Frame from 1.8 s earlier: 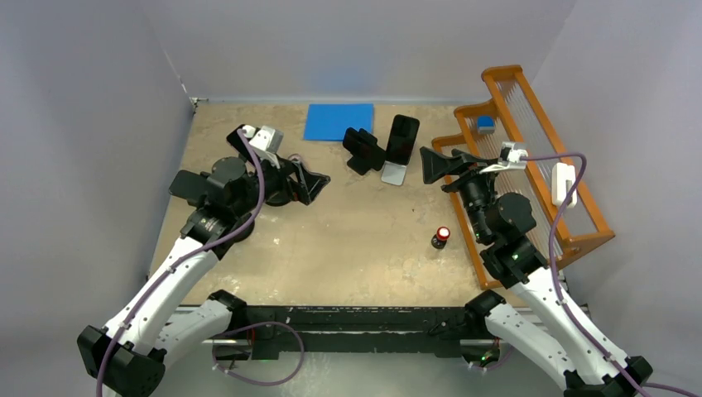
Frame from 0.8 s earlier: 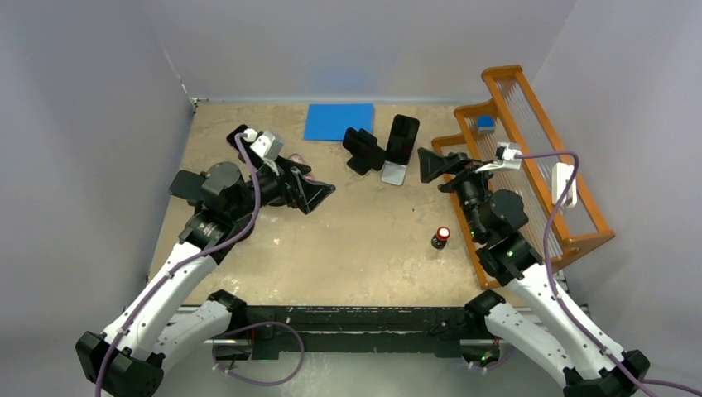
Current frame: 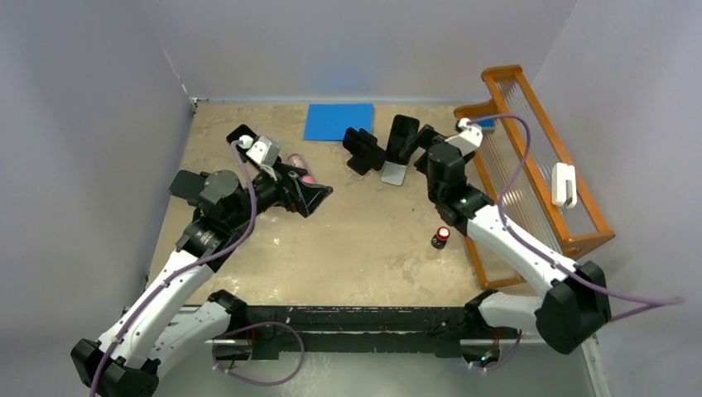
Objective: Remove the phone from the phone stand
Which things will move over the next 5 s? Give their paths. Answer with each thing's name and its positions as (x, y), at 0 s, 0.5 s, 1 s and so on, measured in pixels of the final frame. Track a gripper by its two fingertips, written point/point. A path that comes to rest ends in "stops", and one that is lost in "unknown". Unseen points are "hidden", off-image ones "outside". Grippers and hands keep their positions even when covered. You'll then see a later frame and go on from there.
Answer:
robot's right gripper: (410, 139)/(439, 154) (397, 126)/(426, 140) (395, 129)/(426, 138) (390, 127)/(420, 135) (390, 129)/(420, 137) (390, 125)/(419, 133) (392, 127)/(418, 134) (394, 127)/(418, 133) (394, 127)/(418, 133) (397, 128)/(421, 134) (402, 113)/(428, 121)

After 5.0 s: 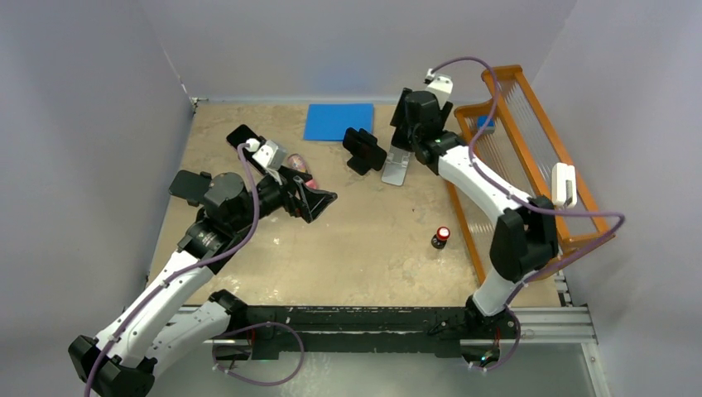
black smartphone: (410, 128) (385, 159) (363, 184) (348, 193) (345, 194) (343, 190) (341, 189) (338, 188) (335, 203) (331, 234) (331, 237)
robot's left gripper: (313, 176)/(336, 194) (303, 172)/(328, 189) (322, 185)/(339, 213) (332, 192)/(346, 214) (337, 195)/(345, 206) (339, 197)/(345, 205) (340, 200)/(342, 202) (337, 199)/(338, 201) (335, 215)/(337, 217) (330, 246)/(331, 248) (329, 250)/(330, 252)
robot's right gripper: (403, 112)/(428, 120) (388, 121)/(416, 124) (350, 177)/(375, 171) (333, 183)/(357, 177) (330, 185)/(353, 178) (329, 180)/(352, 175) (326, 178)/(353, 173) (333, 178)/(359, 170) (376, 215)/(393, 196) (353, 231)/(364, 214) (341, 237)/(343, 225)

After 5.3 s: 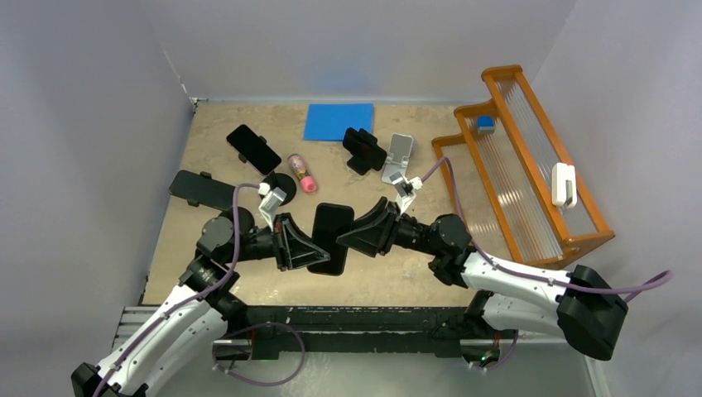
black smartphone: (330, 239) (331, 240) (340, 239) (337, 247) (313, 254) (299, 249) (293, 249) (294, 250) stops
robot's left gripper: (330, 251)/(330, 253) (331, 252)/(331, 254) (316, 229)/(327, 244) (288, 188)/(311, 204) (292, 192)/(315, 210) stops
robot's right gripper: (337, 238)/(336, 231) (334, 235)/(334, 233) (344, 233)/(345, 231) (338, 240)/(340, 239) (314, 247)/(316, 247) (300, 239)/(302, 240) (294, 240)/(296, 240) (294, 241)/(298, 243) (293, 241)/(303, 245) (304, 241)/(314, 246) (316, 244)/(326, 247)

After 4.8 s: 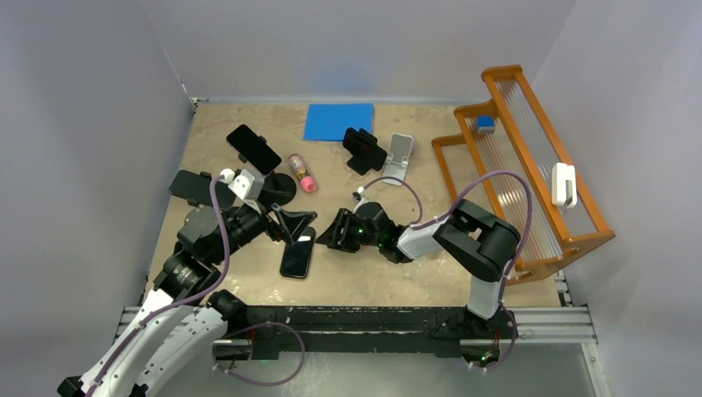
robot's left gripper: (294, 193)/(316, 211) (295, 194)/(317, 212) (295, 194)/(317, 212) (296, 194)/(317, 212) (295, 194)/(317, 212) (294, 194)/(315, 212) (293, 192)/(315, 210) (285, 191)/(311, 207) (233, 210)/(264, 197) (239, 229)/(271, 211) (239, 223)/(271, 204)
robot's right gripper: (317, 241)/(327, 245) (307, 248)/(316, 251) (303, 247)/(312, 250) (302, 246)/(311, 249) (308, 233)/(320, 234) (360, 201)/(377, 200) (360, 170)/(385, 166) (366, 136)/(387, 134) (360, 157)/(376, 152) (362, 160)/(377, 153) (362, 163)/(376, 156)

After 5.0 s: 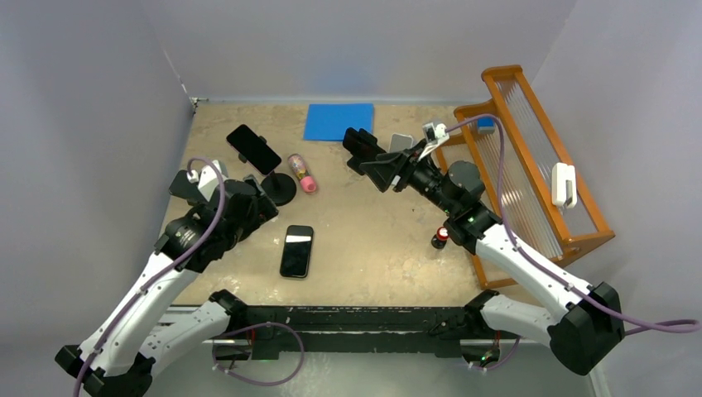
robot's left gripper: (240, 222)/(271, 203) (241, 214)/(274, 198) (228, 150)/(258, 132) (225, 146)/(252, 127) (196, 174)/(224, 148) (194, 218)/(219, 188) (198, 220)/(220, 190) (207, 212)/(225, 185) (220, 213)/(233, 191) (226, 205)/(233, 190) (227, 199)/(230, 190)
robot's right gripper: (362, 164)/(376, 156) (362, 167)/(375, 158) (363, 167)/(376, 158) (363, 172)/(376, 164) (365, 174)/(378, 164) (365, 175)/(377, 165) (364, 175)/(376, 166) (362, 177)/(374, 167) (359, 181)/(371, 170) (355, 187)/(367, 175) (355, 186)/(368, 175)

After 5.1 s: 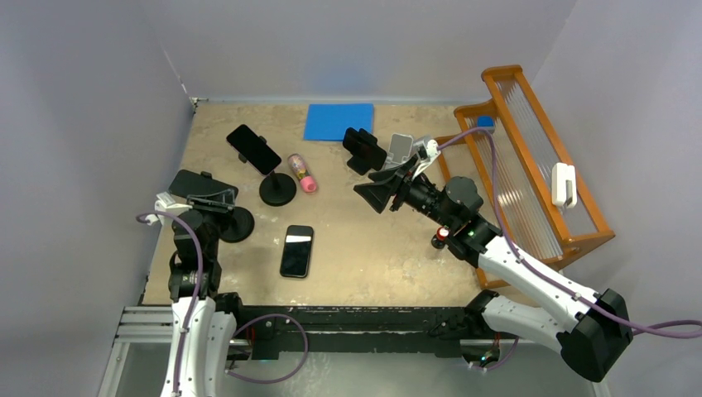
black round-base clamp stand: (225, 213) (225, 215) (218, 215) (208, 200) (221, 179) (263, 173) (315, 176) (349, 209) (353, 229) stops
dark smartphone: (203, 190) (204, 190) (198, 187) (188, 170) (202, 146) (248, 139) (305, 145) (348, 176) (355, 202) stops
robot's left gripper: (227, 198)/(230, 191) (228, 196)/(229, 194) (224, 195)/(225, 192) (213, 182)/(215, 180) (229, 162)/(230, 160) (260, 151)/(261, 150) (312, 169)/(313, 168) (354, 206)/(355, 206) (358, 230)/(359, 230) (356, 229)/(359, 230) (343, 228)/(352, 231)
robot's right gripper: (355, 186)/(368, 175) (354, 187)/(367, 176) (354, 187)/(367, 176) (354, 187)/(367, 176) (353, 187)/(366, 176) (361, 184)/(375, 173) (378, 181)/(394, 171) (400, 182)/(416, 175) (397, 183)/(414, 176) (394, 184)/(411, 178) (391, 186)/(410, 178)

